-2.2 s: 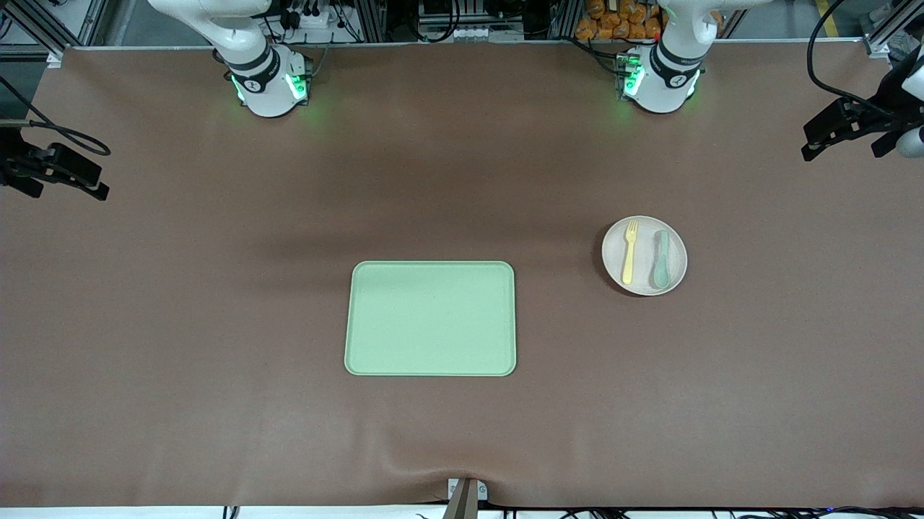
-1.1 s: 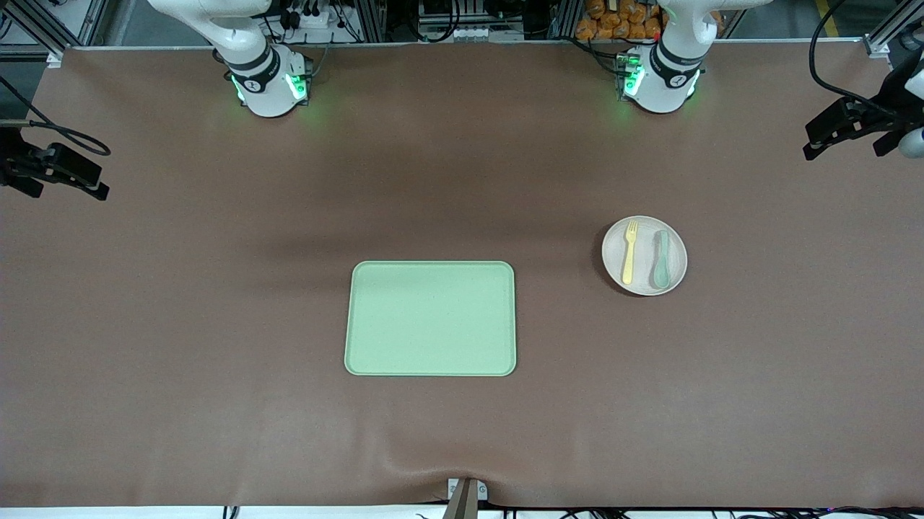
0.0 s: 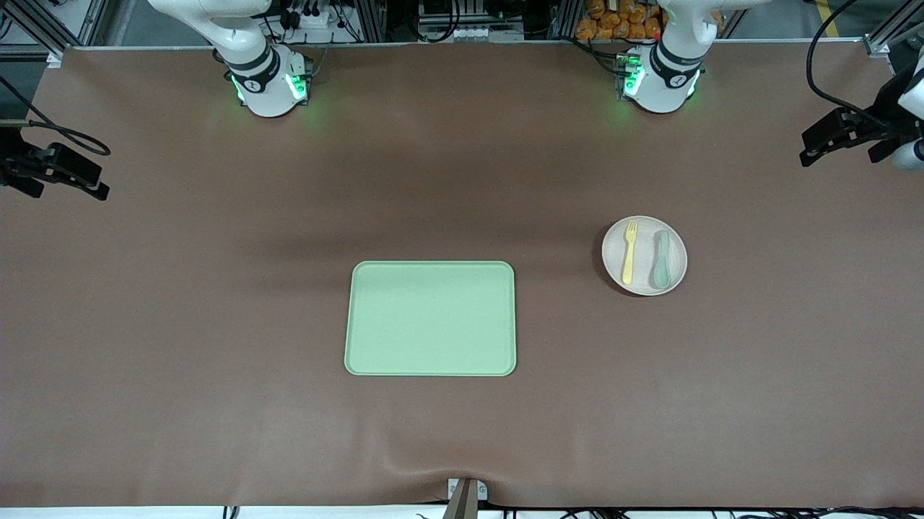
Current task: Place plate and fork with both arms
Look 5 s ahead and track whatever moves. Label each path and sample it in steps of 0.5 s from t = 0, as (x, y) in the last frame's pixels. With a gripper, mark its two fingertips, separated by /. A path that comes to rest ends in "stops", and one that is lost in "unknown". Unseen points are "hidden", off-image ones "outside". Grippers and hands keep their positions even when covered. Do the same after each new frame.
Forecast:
round beige plate: (644, 255) (644, 255) (644, 255) (644, 255) (644, 255) (644, 255) (645, 257) (645, 261) (633, 272) (606, 288) (544, 314)
yellow fork: (630, 252) (630, 252) (630, 252) (630, 252) (630, 252) (630, 252) (631, 253) (632, 257) (620, 271) (592, 285) (530, 311)
pale green spoon: (663, 259) (663, 259) (663, 259) (663, 259) (663, 259) (663, 259) (664, 261) (665, 265) (654, 274) (628, 291) (566, 318)
robot's left gripper: (805, 161)/(868, 157) (791, 183)/(850, 178) (746, 225)/(796, 222) (713, 244)/(754, 239) (687, 253)/(715, 249) (683, 254)/(698, 251) (678, 256)/(692, 253) (680, 256)/(683, 256) (671, 264)/(672, 264) (651, 280)/(653, 279) (588, 307)/(589, 307)

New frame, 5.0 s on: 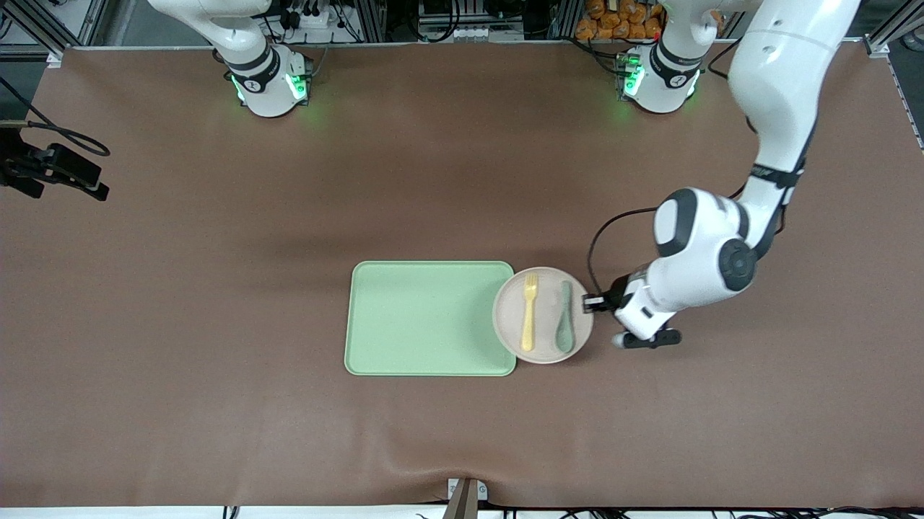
round beige plate: (543, 314) (512, 323) (481, 332) (458, 338) stops
yellow fork: (528, 311) (498, 320) (468, 329) (446, 335) stops
pale green spoon: (564, 319) (533, 325) (501, 332) (478, 337) stops
robot's left gripper: (586, 308)/(587, 308) (527, 326)/(528, 326) (500, 331)/(502, 331) (493, 326)/(494, 326) (492, 323)/(494, 323) (494, 321)/(496, 320) (491, 320)/(499, 318) (500, 327)/(533, 319) (615, 313)/(657, 297) (741, 287)/(785, 266) (808, 257)/(856, 237)
robot's right gripper: (43, 192)/(104, 195) (43, 192)/(104, 195) (43, 192)/(104, 195) (41, 192)/(101, 195) (41, 192)/(101, 195) (41, 192)/(101, 195) (41, 192)/(101, 195) (41, 192)/(101, 195) (48, 211)/(108, 213) (80, 235)/(136, 237) (116, 248)/(171, 247)

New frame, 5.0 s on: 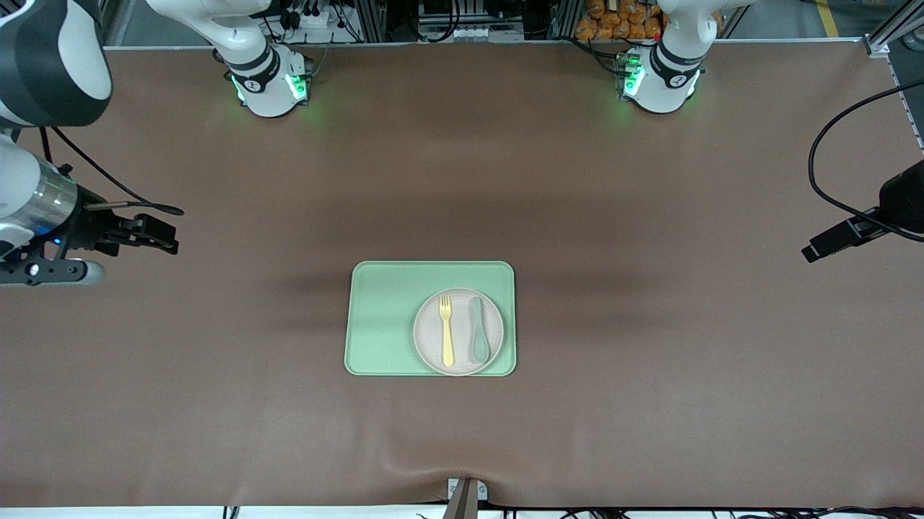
robot's left gripper: (808, 257)/(856, 237) (821, 251)/(874, 237) (818, 244)/(874, 234) (814, 221)/(872, 213) (804, 198)/(863, 192) (790, 203)/(849, 198) (797, 208)/(856, 203) (812, 214)/(872, 207) (807, 213)/(868, 207) (803, 211)/(866, 206) (797, 201)/(861, 197)
robot's right gripper: (117, 249)/(172, 247) (170, 277)/(223, 271) (270, 319)/(318, 317) (360, 338)/(401, 339) (403, 339)/(435, 338) (422, 336)/(450, 333) (427, 332)/(453, 329) (431, 332)/(452, 329) (434, 332)/(453, 330) stops

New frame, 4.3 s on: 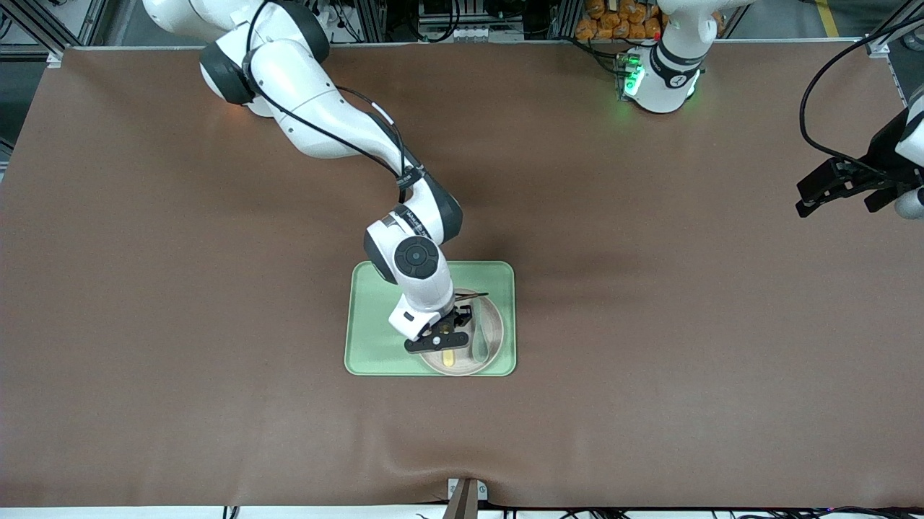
yellow fork: (446, 330) (447, 333) (442, 336) (410, 343) (389, 342) (388, 326) stops
robot's left gripper: (802, 212)/(865, 207) (801, 207)/(865, 202) (784, 193)/(847, 189) (789, 187)/(852, 183) (791, 187)/(855, 183) stops
robot's right gripper: (435, 332)/(451, 330) (440, 332)/(446, 332) (443, 335)/(449, 335) (407, 347)/(414, 347) (384, 337)/(391, 337) (383, 322)/(389, 321) (381, 319)/(391, 319) (358, 322)/(394, 321) (284, 331)/(327, 336) (218, 310)/(265, 316) (134, 259)/(191, 258)

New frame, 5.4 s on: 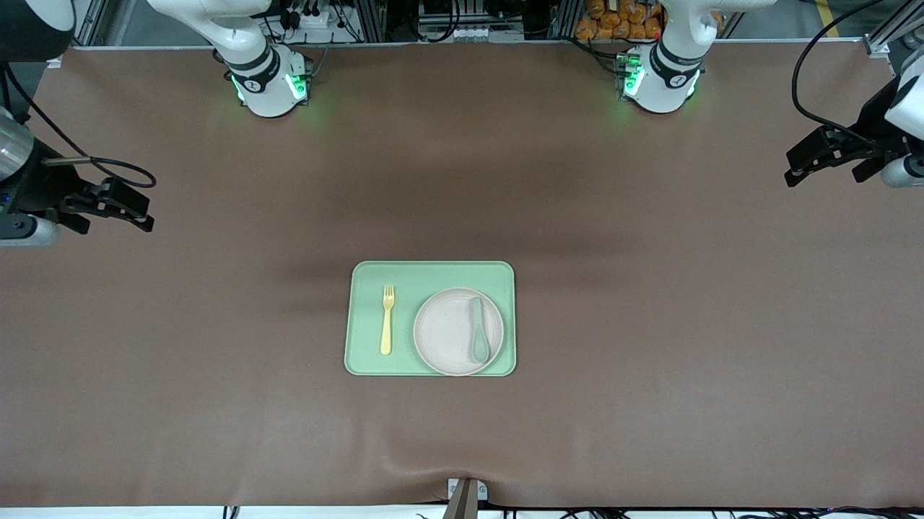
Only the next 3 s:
robot's right gripper: (90, 228)/(149, 226) (88, 218)/(148, 215) (53, 219)/(118, 213) (39, 220)/(106, 213) (30, 211)/(100, 205) (40, 210)/(106, 204) (45, 209)/(109, 204)

